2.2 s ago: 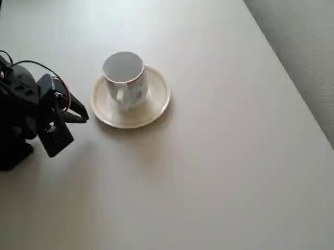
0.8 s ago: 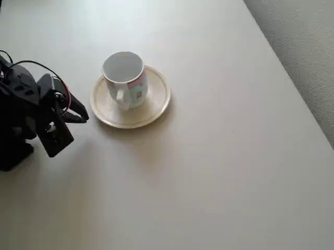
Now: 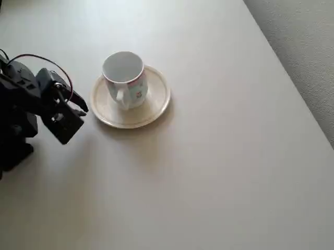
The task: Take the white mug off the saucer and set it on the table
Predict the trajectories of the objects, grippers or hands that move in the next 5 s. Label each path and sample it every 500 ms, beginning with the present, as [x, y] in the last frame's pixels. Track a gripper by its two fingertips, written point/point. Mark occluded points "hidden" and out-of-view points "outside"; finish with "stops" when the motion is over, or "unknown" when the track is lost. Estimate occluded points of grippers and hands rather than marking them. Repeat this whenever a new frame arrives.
white patterned mug: [125, 80] [125, 80] [125, 80] [125, 80] [125, 80] [125, 80] [120, 81] [121, 69] [122, 69] [119, 114] [119, 140]
black gripper: [88, 111]/[86, 115] [87, 108]/[85, 112] [93, 127]/[91, 132] [75, 93]/[72, 97] [112, 59]/[95, 79] [123, 77]/[102, 95] [112, 91]/[106, 98] [109, 83]/[103, 89] [107, 84]/[101, 90] [107, 123]/[101, 128] [111, 147]/[100, 153]

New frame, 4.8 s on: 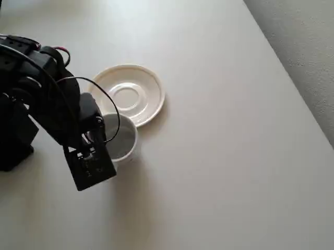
white patterned mug: [117, 141] [122, 140] [125, 139] [124, 139] [124, 139] [124, 138] [122, 135] [128, 137] stops
black gripper: [106, 147]/[101, 152] [118, 148]/[99, 156] [122, 143]/[95, 153] [116, 130]/[89, 140] [110, 117]/[82, 127] [106, 108]/[78, 118] [105, 105]/[77, 115] [83, 98]/[64, 112] [82, 128]/[52, 144] [82, 135]/[51, 151] [83, 136]/[53, 153]

